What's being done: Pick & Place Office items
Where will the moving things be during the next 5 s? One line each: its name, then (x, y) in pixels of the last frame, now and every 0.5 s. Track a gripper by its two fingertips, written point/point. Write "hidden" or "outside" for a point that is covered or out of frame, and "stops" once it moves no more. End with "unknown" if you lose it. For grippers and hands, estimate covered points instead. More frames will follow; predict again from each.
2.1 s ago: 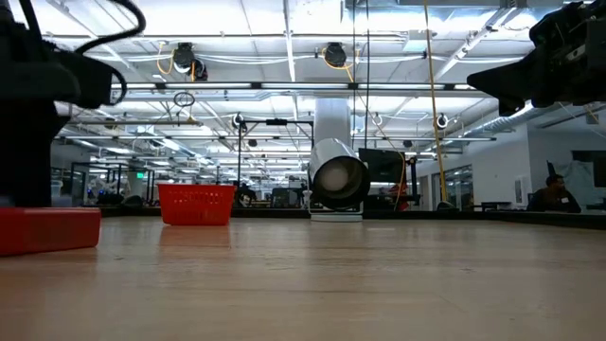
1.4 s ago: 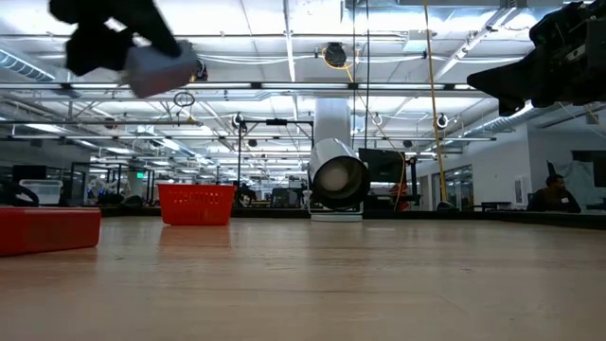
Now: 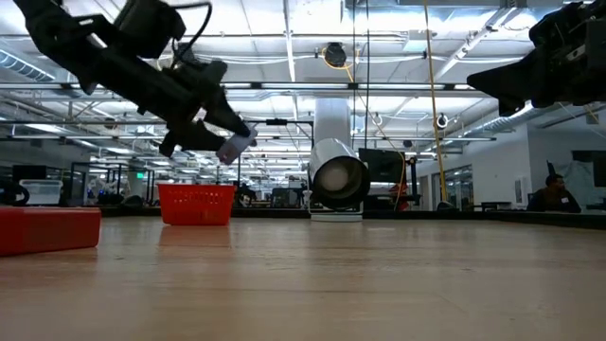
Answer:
translucent white plastic box: (237, 145) (227, 159) (217, 174) (209, 187) (209, 189) (209, 188) (213, 188) stops
robot's left gripper: (236, 148)/(249, 133) (214, 166)/(232, 155) (202, 171)/(221, 161) (205, 185)/(224, 176) (203, 189)/(223, 180) (203, 194)/(228, 183) (218, 185)/(244, 171) (221, 180)/(246, 164) (227, 149)/(248, 134) (241, 121)/(257, 97) (255, 75)/(249, 30)

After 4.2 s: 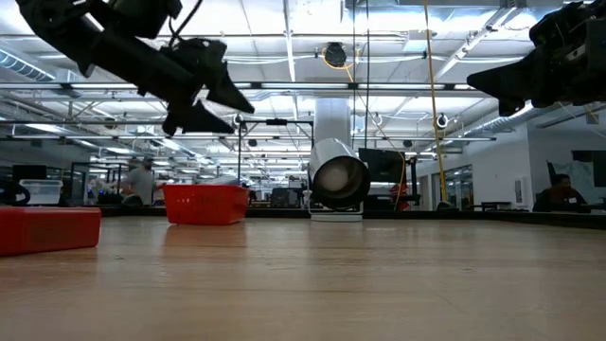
robot's left gripper: (235, 128)/(253, 109) (247, 121)/(259, 93) (238, 22)/outside (140, 121)/(146, 82) (34, 203)/(58, 209) (26, 214)/(64, 220) (25, 238)/(64, 244) (24, 238)/(61, 244) (26, 238)/(64, 243) (28, 238)/(65, 244) (35, 237)/(70, 243)

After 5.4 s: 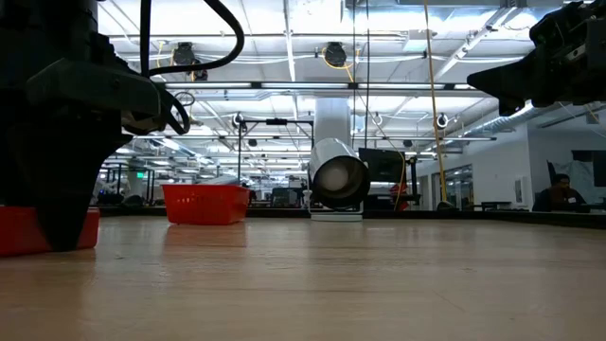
red plastic box: (43, 231) (45, 231) (61, 222) (111, 178) (187, 87) (208, 99) (212, 134) (203, 170) (200, 179) (206, 190) (207, 193)
robot's left gripper: (43, 237)/(67, 241) (45, 237)/(70, 241) (71, 232)/(91, 237) (126, 186)/(147, 182) (197, 94)/(215, 83) (211, 99)/(230, 96) (214, 130)/(231, 128) (199, 173)/(217, 171) (201, 177)/(218, 175) (205, 185)/(223, 183) (206, 190)/(226, 187)

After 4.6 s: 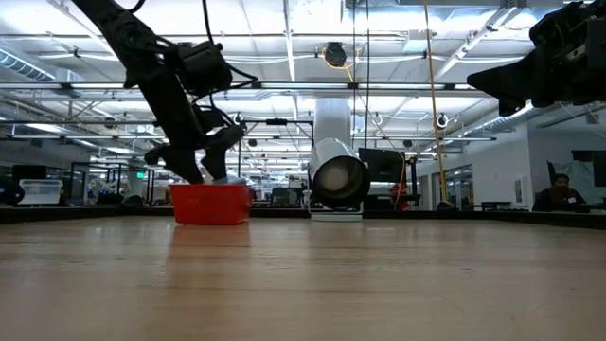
robot's left gripper: (207, 189)/(225, 186) (207, 190)/(226, 187) (206, 189)/(228, 186) (209, 170)/(231, 163) (221, 128)/(235, 110) (203, 99)/(207, 77) (191, 55)/(189, 33) (177, 20)/outside (137, 15)/outside (134, 26)/outside (144, 51)/(120, 26)

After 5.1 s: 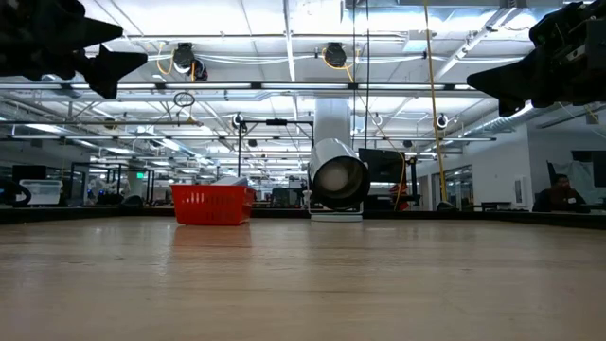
robot's left gripper: (144, 56)/(120, 32) (145, 78)/(117, 58) stops

